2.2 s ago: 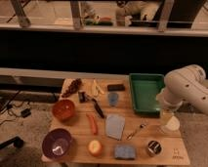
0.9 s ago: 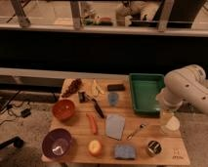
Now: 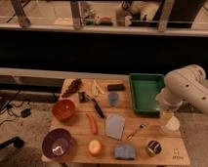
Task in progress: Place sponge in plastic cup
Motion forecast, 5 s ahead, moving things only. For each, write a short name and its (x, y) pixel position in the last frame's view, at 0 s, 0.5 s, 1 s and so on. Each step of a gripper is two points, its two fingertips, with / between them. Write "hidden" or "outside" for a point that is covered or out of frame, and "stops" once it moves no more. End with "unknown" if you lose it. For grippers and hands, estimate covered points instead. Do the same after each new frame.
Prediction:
robot's right gripper: (163, 122)/(157, 99) (163, 122)/(157, 99) (163, 122)/(157, 99) (159, 126)/(153, 102) (156, 128)/(150, 104) (153, 132)/(147, 108) (151, 137)/(144, 112) (149, 145)/(139, 118) (146, 147)/(136, 121) (145, 148)/(135, 123) (144, 148)/(135, 123)

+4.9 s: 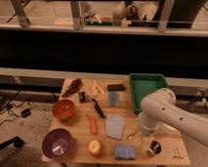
robot's right gripper: (144, 148)/(135, 123) (144, 148)/(135, 123) (145, 149)/(135, 124) (142, 151)/(133, 125) (140, 156)/(132, 130) (137, 163)/(128, 136) (134, 164)/(125, 138) (135, 164)/(126, 138) (135, 165)/(126, 141) outside/(125, 142) (131, 165)/(124, 145)

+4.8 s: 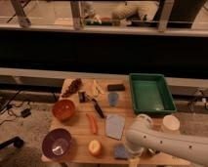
blue sponge: (125, 152) (125, 155) (126, 156) (126, 147) (118, 135) (111, 126) (111, 126) (107, 122) (107, 115) (107, 109) (107, 103)
robot's right gripper: outside/(124, 143) (128, 161)/(124, 150) (127, 157)/(126, 152) (128, 148)/(127, 143) (119, 135)/(117, 131) (113, 125)/(111, 122) (113, 126)/(111, 122) (109, 121)/(107, 118) (109, 112)/(108, 109) (109, 108)/(108, 104) (109, 102)/(108, 99)

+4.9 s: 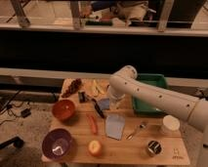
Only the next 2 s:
blue sponge: (107, 104) (108, 99) (111, 96) (112, 95) (110, 95)
robot's right gripper: (109, 104)/(108, 100) (110, 98)/(108, 95) (112, 96)/(111, 93) (113, 94)/(112, 91) (112, 94)/(111, 91)

